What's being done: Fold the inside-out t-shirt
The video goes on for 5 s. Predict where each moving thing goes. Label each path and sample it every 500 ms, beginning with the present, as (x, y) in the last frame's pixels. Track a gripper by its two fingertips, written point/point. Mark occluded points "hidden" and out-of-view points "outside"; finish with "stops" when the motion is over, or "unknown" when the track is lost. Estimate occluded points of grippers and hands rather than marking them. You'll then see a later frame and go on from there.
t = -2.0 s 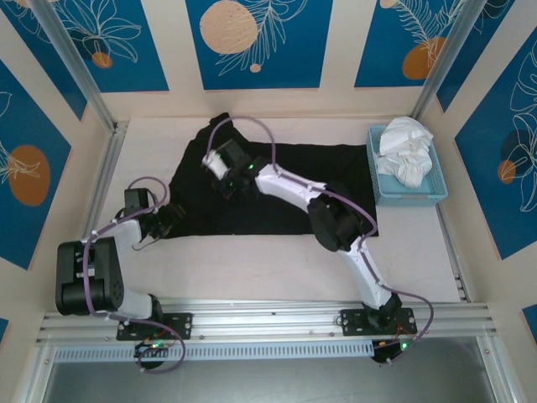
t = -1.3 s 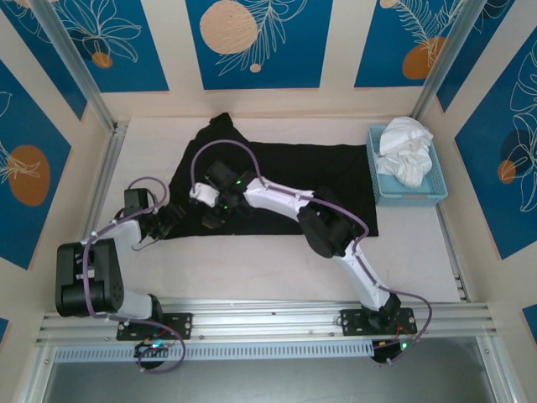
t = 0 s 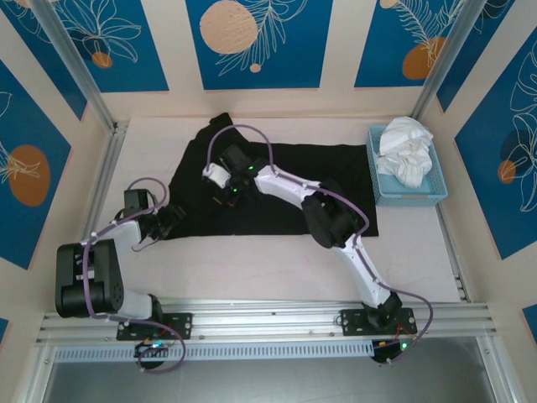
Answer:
robot's left gripper: (170, 226)/(181, 216) (170, 226)/(180, 216) (170, 226)/(180, 215) (170, 226)/(180, 215) (170, 226)/(180, 215) (168, 220)/(179, 208) (185, 194)/(197, 185) (191, 188)/(200, 180) (199, 167)/(203, 163) (174, 173)/(182, 162) (186, 214)/(197, 205)
robot's right gripper: (217, 197)/(217, 197) (202, 217)/(204, 206) (207, 219)/(208, 211) (210, 208)/(210, 207) (243, 156)/(250, 155) (262, 188)/(271, 185) (278, 205)/(287, 202) (281, 204)/(290, 201) (284, 206)/(293, 203) (313, 201)/(324, 201) (325, 211)/(334, 213)

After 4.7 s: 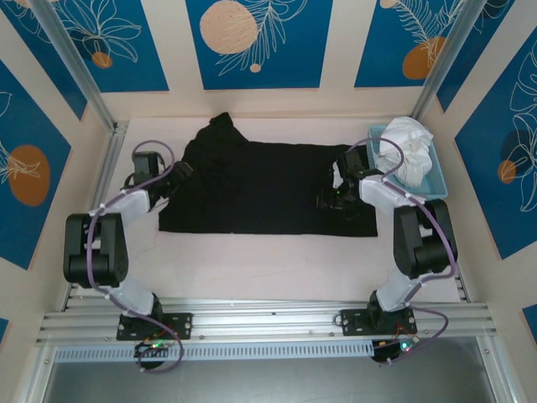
black t-shirt: (265, 186) (263, 201) (261, 211) (258, 218) (255, 225) stops
robot's left gripper: (179, 182)/(189, 171) (181, 231)/(193, 222) (172, 233)/(185, 223) (183, 229)/(195, 220) (172, 231)/(186, 221) (177, 187)/(189, 177) (178, 187)/(191, 177) (180, 183)/(192, 173) (182, 158)/(194, 152) (195, 155)/(199, 152) (198, 145)/(198, 145)
robot's right gripper: (321, 203)/(332, 205) (325, 217)/(334, 219) (323, 222)/(333, 224) (329, 218)/(338, 221) (325, 216)/(337, 219) (344, 168)/(356, 171) (346, 177)/(359, 178) (352, 177)/(353, 177) stops

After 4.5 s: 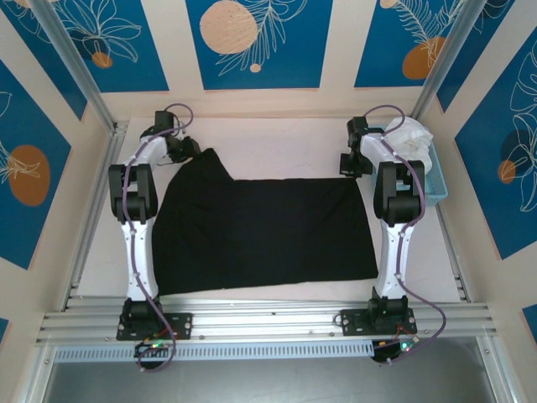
black t-shirt: (254, 228) (253, 226) (253, 223) (253, 227) (256, 235) (258, 243) stops
robot's left gripper: (195, 155)/(199, 152) (198, 145)/(198, 145) (184, 131)/(184, 131) (175, 160)/(175, 160) (163, 195)/(163, 195) (163, 220)/(163, 220) (167, 234)/(167, 234) stops
robot's right gripper: (351, 175)/(352, 175) (351, 173)/(352, 173) (353, 163)/(354, 163) (357, 177)/(357, 177) (365, 199)/(365, 200) (370, 218)/(370, 218) (356, 214)/(371, 221) (226, 241)/(243, 223) (188, 254)/(202, 229) (184, 238)/(200, 216) (201, 226)/(215, 210)

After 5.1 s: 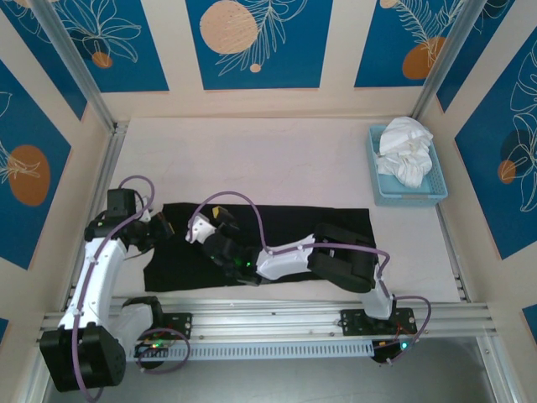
black t-shirt: (258, 245) (258, 245) (258, 245) (258, 245) (258, 245) (258, 245) (261, 245) (263, 245) (256, 238) (217, 221) (212, 218)
robot's left gripper: (170, 233)/(170, 233) (169, 233)/(169, 233) (166, 238)/(169, 236) (150, 233)/(166, 223) (147, 234)/(172, 218) (157, 238)/(181, 223) (177, 237)/(191, 228) (192, 239)/(195, 236) (187, 225)/(187, 224) (138, 185)/(139, 185) (159, 187)/(159, 187)
robot's right gripper: (202, 224)/(215, 210) (213, 229)/(219, 221) (221, 251)/(221, 250) (223, 253)/(228, 244) (223, 254)/(228, 248) (226, 246)/(232, 241) (226, 247)/(232, 242) (226, 249)/(233, 243) (240, 225)/(250, 218) (277, 208)/(288, 204) (293, 206)/(305, 204)

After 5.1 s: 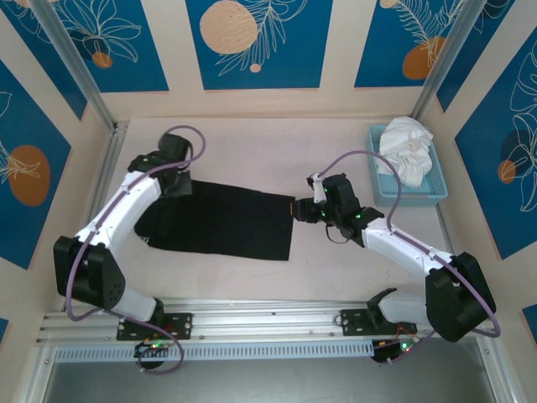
black t-shirt: (213, 218) (228, 220) (242, 223) (248, 222) (250, 220) (251, 220) (251, 222) (253, 222) (250, 222) (245, 225) (243, 228)
robot's left gripper: (175, 188)/(175, 188) (268, 204)/(282, 201) (234, 208)/(251, 204) (243, 236)/(249, 235) (266, 217)/(266, 217) (298, 239)/(308, 243) (238, 200)/(253, 200) (219, 199)/(235, 195) (208, 207)/(224, 202) (207, 250)/(224, 245) (197, 206)/(219, 199)
robot's right gripper: (294, 205)/(306, 203) (310, 203)/(323, 203) (282, 205)/(296, 204) (266, 200)/(269, 200) (276, 175)/(276, 175) (303, 189)/(310, 193) (288, 220)/(296, 221) (295, 238)/(302, 239) (288, 239)/(296, 241) (267, 186)/(275, 187) (282, 177)/(300, 179)

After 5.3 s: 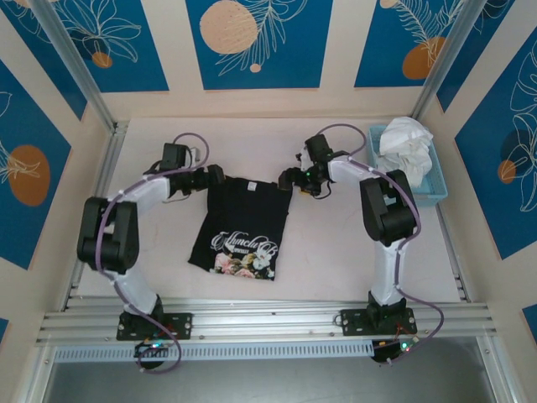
black t-shirt: (243, 228) (243, 228) (242, 228) (245, 219) (250, 174) (250, 182) (249, 212) (248, 214) stops
robot's left gripper: (201, 185)/(221, 177) (216, 189)/(231, 182) (227, 188)/(232, 186) (227, 181)/(228, 180) (226, 139)/(227, 138) (222, 108)/(222, 107) (226, 192)/(227, 192) (218, 194)/(219, 194) (204, 195)/(215, 190) (196, 208)/(217, 199) (215, 209)/(225, 205)
robot's right gripper: (281, 187)/(299, 191) (267, 189)/(281, 193) (269, 188)/(275, 190) (275, 181)/(277, 182) (278, 140)/(280, 141) (279, 107)/(281, 108) (277, 199)/(278, 199) (272, 190)/(274, 190) (272, 193)/(279, 195) (285, 194)/(295, 197) (282, 197)/(292, 200)

